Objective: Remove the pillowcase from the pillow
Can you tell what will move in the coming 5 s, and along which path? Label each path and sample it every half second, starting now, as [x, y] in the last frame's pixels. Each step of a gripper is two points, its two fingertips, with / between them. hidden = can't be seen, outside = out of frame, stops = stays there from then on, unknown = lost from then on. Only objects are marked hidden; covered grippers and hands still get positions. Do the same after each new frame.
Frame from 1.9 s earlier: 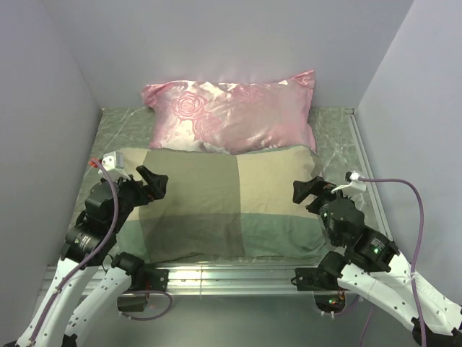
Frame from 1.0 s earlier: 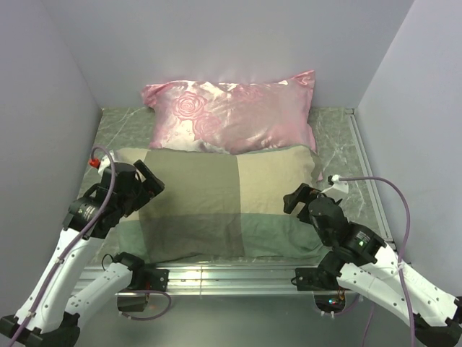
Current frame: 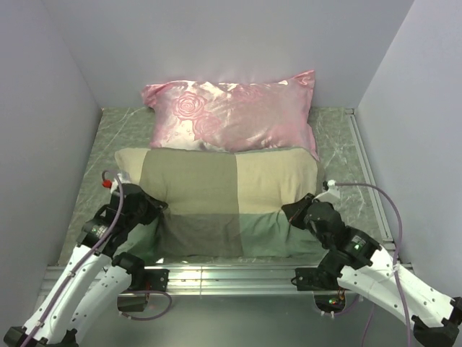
green checked and blue pillowcase: [222, 204] [217, 215] [215, 209] [218, 215] [217, 215] [217, 215] [213, 218] [236, 217] [221, 189] [224, 185] [224, 182]
robot's left gripper: [165, 204]/[165, 204] [150, 180]/[151, 180] [167, 184]/[167, 184] [168, 194]/[168, 194] [169, 194]/[169, 194] [169, 194]/[169, 194] [167, 191]/[168, 191] [151, 164]/[172, 152] [147, 175]/[167, 166] [164, 191]/[183, 183] [176, 184]/[193, 179]
robot's right gripper: [284, 207]/[284, 207] [294, 180]/[294, 180] [282, 191]/[284, 191] [262, 197]/[283, 195] [235, 214]/[258, 202] [224, 238]/[245, 221] [231, 220]/[231, 220] [229, 167]/[229, 167] [229, 148]/[229, 148] [219, 128]/[231, 128] [249, 133]/[264, 135]

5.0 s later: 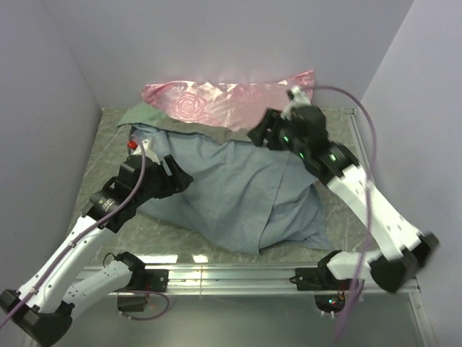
robot's left gripper: [176, 184]/[193, 179] [233, 192]/[259, 198] [249, 192]/[268, 197] [237, 183]/[237, 183] [207, 172]/[207, 172] [205, 174]/[205, 174] [210, 172]/[211, 172] [215, 174]/[217, 174] [213, 169]/[226, 169] [230, 154]/[251, 159] [258, 183]/[281, 192]
robot's right gripper: [249, 133]/[265, 135] [283, 184]/[297, 189] [284, 189]/[297, 195] [289, 190]/[292, 191] [316, 179]/[316, 179] [308, 180]/[313, 183] [293, 172]/[306, 177] [280, 177]/[297, 183] [286, 179]/[286, 179] stops

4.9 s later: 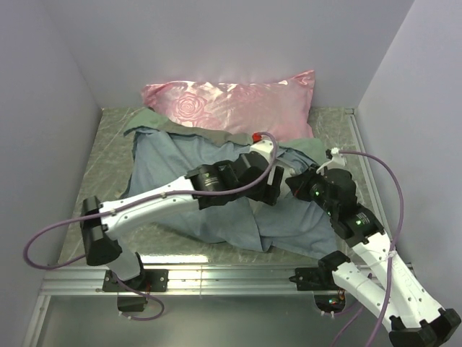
green checked and blue pillowcase: [226, 184] [230, 186] [226, 184] [221, 182] [213, 181] [209, 178] [206, 173] [206, 168] [201, 164] [185, 178] [169, 195]
white pillow: [230, 185] [232, 187] [229, 185] [223, 183] [215, 181] [212, 177] [209, 171] [207, 167] [196, 162] [182, 176] [171, 193]
robot's left gripper: [256, 183]/[279, 192] [259, 182]/[283, 189] [269, 184]/[269, 184] [254, 166]/[254, 166] [239, 160]/[239, 160] [236, 147]/[236, 147] [231, 138]/[231, 138] [219, 135]/[219, 135] [192, 142]/[192, 142] [185, 148]/[185, 148] [196, 167]/[196, 167]
robot's right gripper: [288, 179]/[288, 179] [290, 181]/[290, 181] [288, 181]/[293, 182] [286, 182]/[295, 184] [284, 184]/[298, 188] [277, 193]/[295, 194] [286, 196]/[298, 198] [302, 192]/[302, 192] [313, 180]/[313, 180] [297, 192]/[304, 195] [258, 174]/[275, 174]

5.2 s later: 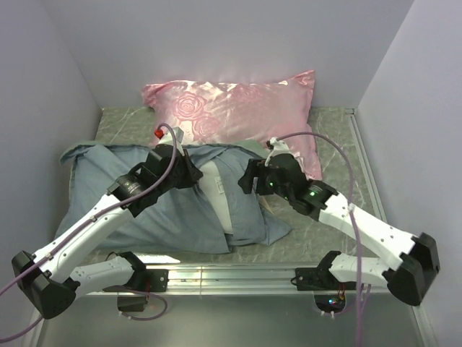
robot's left gripper: [202, 173]/[202, 173] [201, 178]/[201, 178] [198, 186]/[198, 186] [185, 187]/[185, 187] [216, 185]/[236, 188] [231, 184]/[256, 189] [229, 186]/[252, 190] [233, 191]/[258, 197] [237, 196]/[261, 205] [247, 190]/[247, 190] [239, 173]/[239, 173]
robot's right gripper: [240, 181]/[258, 180] [248, 170]/[248, 170] [267, 162]/[267, 162] [276, 163]/[276, 163] [265, 169]/[275, 172] [259, 182]/[273, 187] [263, 203]/[269, 205] [269, 211]/[269, 211] [269, 215]/[269, 215] [270, 212]/[270, 212] [272, 207]/[272, 207]

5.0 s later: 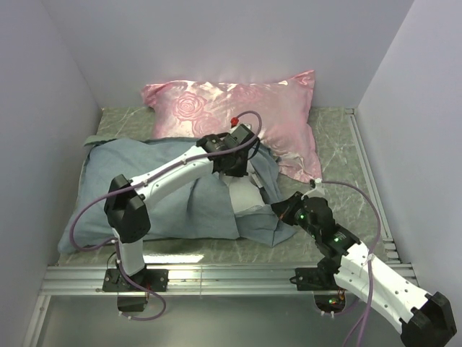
green checked and blue pillowcase: [172, 192] [168, 189] [163, 195] [161, 197] [160, 198] [160, 199] [167, 204] [170, 205] [165, 199] [169, 199] [170, 200]
white pillow: [178, 191] [175, 188] [169, 197] [167, 200] [167, 202] [174, 205] [187, 202] [187, 193] [190, 193] [201, 199] [202, 200]
robot's left gripper: [239, 173]/[239, 173] [235, 172]/[235, 172] [221, 201]/[221, 201] [218, 201]/[218, 201] [215, 208]/[215, 208] [212, 216]/[212, 216] [203, 204]/[203, 204] [185, 178]/[185, 178] [239, 173]/[239, 173] [256, 184]/[273, 182] [153, 171]/[172, 155]
robot's right gripper: [272, 207]/[272, 207] [267, 203]/[267, 203] [259, 186]/[272, 190] [255, 182]/[272, 186] [268, 165]/[268, 165] [273, 150]/[273, 150] [242, 155]/[242, 155] [236, 152]/[247, 157] [281, 136]/[295, 144] [277, 180]/[293, 188] [267, 189]/[281, 195]

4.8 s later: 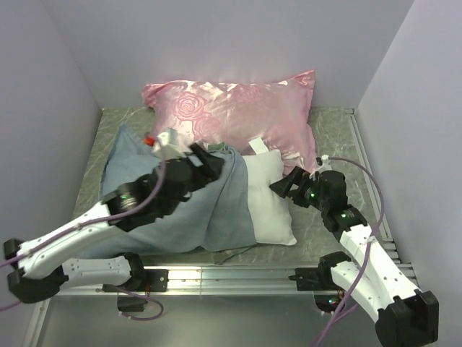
green checked and blue pillowcase: [169, 200] [172, 202] [179, 200] [195, 198] [207, 197] [208, 196] [202, 188] [198, 178] [193, 178] [186, 174] [179, 167]
white pillow: [202, 200] [202, 201] [210, 197] [226, 191] [239, 188] [241, 187] [256, 171] [278, 152] [288, 148] [294, 139] [296, 132]
robot's left gripper: [203, 168]/[223, 159] [148, 191]/[168, 178] [159, 183]/[175, 174] [147, 180]/[167, 168] [127, 195]/[147, 180] [144, 185]/[145, 184] [121, 180]/[121, 180] [100, 180]/[100, 180] [86, 171]/[86, 171] [80, 164]/[80, 164] [71, 154]/[71, 154]
robot's right gripper: [271, 186]/[286, 193] [263, 191]/[272, 195] [260, 190]/[264, 191] [277, 167]/[277, 167] [302, 169]/[302, 169] [306, 168]/[306, 168] [321, 144]/[321, 144] [353, 112]/[353, 112] [376, 99]/[376, 99] [382, 88]/[382, 89] [390, 82]/[390, 82]

